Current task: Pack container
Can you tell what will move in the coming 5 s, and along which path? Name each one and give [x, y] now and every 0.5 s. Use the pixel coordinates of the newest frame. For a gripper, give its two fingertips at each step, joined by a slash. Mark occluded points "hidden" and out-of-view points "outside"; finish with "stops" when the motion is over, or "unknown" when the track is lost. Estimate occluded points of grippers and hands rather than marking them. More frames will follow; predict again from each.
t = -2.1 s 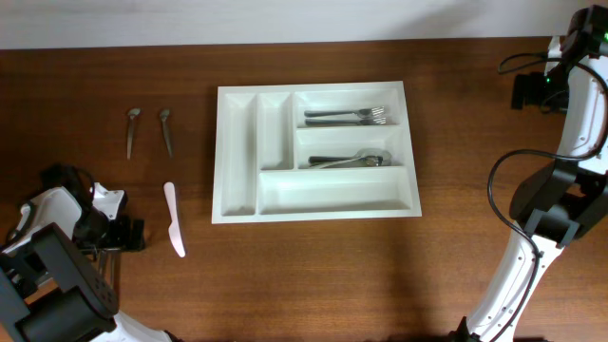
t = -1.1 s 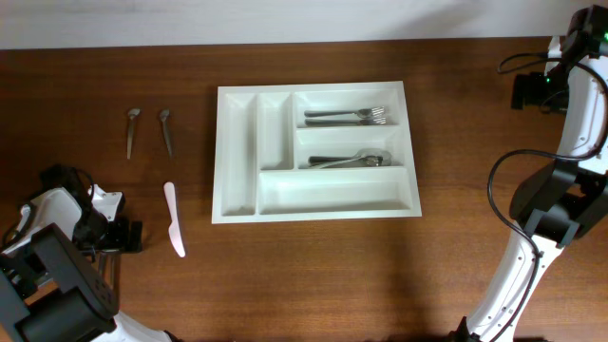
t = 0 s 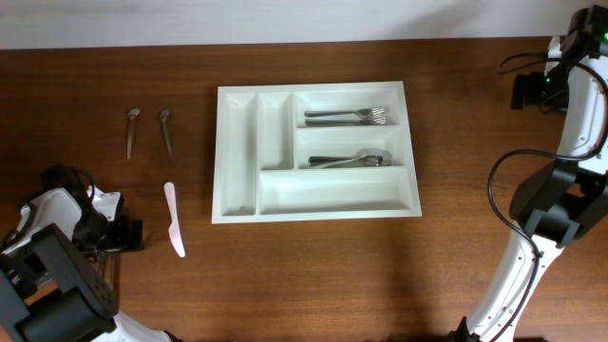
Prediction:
metal tongs: [109, 256] [123, 256] [119, 254] [132, 204] [216, 129] [335, 170] [330, 184] [325, 196] stops
robot's left gripper: [97, 255]/[141, 249] [112, 253]/[131, 250] [120, 248]/[122, 247] [134, 196]/[137, 196] [226, 123]/[230, 125] [340, 164]/[341, 168] [338, 191]/[339, 195] [337, 192]/[337, 195] [333, 196]/[334, 206] [343, 150]/[349, 192] [358, 88]/[374, 137]

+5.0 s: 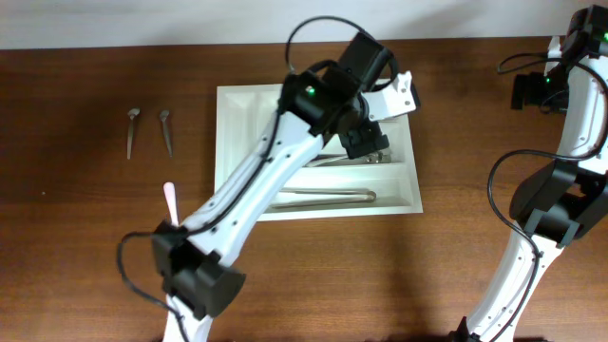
robot's left gripper: [358, 88]/[374, 137] [215, 54]/[268, 74] [150, 120]/[203, 119] [147, 147]/[195, 131] [156, 170]/[202, 158] [162, 185]/[206, 174] [149, 207]/[194, 192] [140, 197]/[183, 180] [149, 213]/[190, 194] [152, 215]/[193, 199] [151, 215]/[192, 200]

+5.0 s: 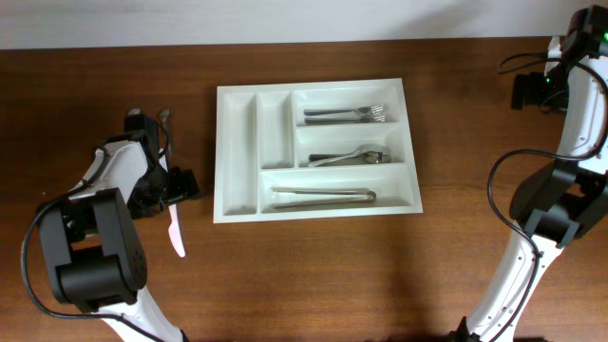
robot's left gripper: [151, 215]/[192, 200] [148, 218]/[190, 203] [147, 220]/[189, 205] [152, 219]/[183, 209] [159, 220]/[172, 216] [164, 220]/[167, 219] [160, 200]/[162, 200] [152, 184]/[185, 177] [145, 198]/[177, 185] [151, 211]/[183, 197] [155, 216]/[186, 202]

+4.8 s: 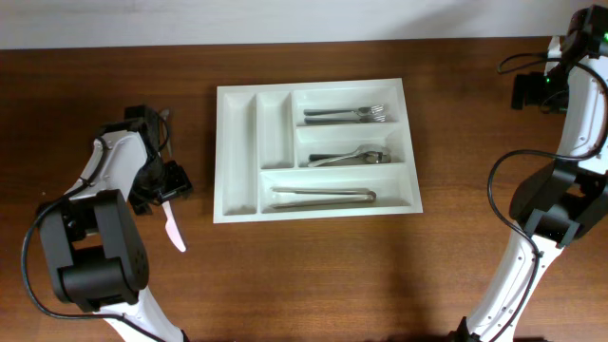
pink plastic knife: [169, 217] [169, 217] [169, 217] [169, 217] [169, 217] [169, 216] [168, 216] [168, 216] [190, 190] [232, 142] [268, 102]
robot's left gripper: [152, 212]/[183, 198] [157, 218]/[187, 203] [160, 217]/[189, 201] [158, 217]/[188, 202] [154, 215]/[184, 202] [159, 213]/[178, 204] [164, 212]/[169, 210] [164, 212]/[168, 210] [158, 172]/[163, 170] [208, 103]/[213, 102] [267, 88]/[272, 88]

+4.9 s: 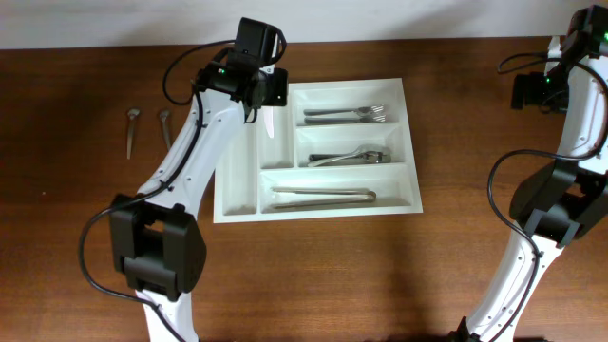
pink plastic knife: [268, 100] [270, 115] [271, 124] [273, 130] [275, 134] stops
robot's left gripper: [267, 86]/[271, 86] [270, 107]/[275, 106] [270, 114]/[274, 114] [271, 116]/[277, 116] [267, 116]/[282, 115] [206, 86]/[252, 85] [142, 99]/[187, 88] [136, 116]/[181, 108] [144, 129]/[184, 119] [152, 135]/[190, 121] [147, 136]/[184, 121]

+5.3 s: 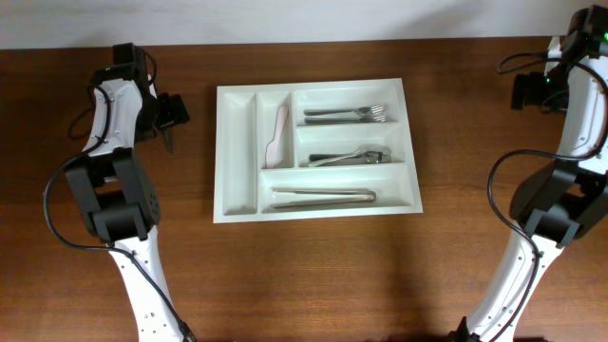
small metal spoon: [166, 131] [166, 131] [166, 131] [166, 131] [166, 130] [169, 119] [182, 114] [213, 115] [231, 120] [242, 132] [246, 150]
robot's left gripper: [146, 136]/[183, 121] [147, 138]/[185, 125] [150, 137]/[181, 126] [160, 131]/[170, 128] [164, 130]/[166, 129] [172, 125]/[172, 125] [181, 109]/[181, 109] [218, 109]/[218, 109] [248, 113]/[248, 113] [244, 130]/[244, 130] [236, 131]/[241, 131]

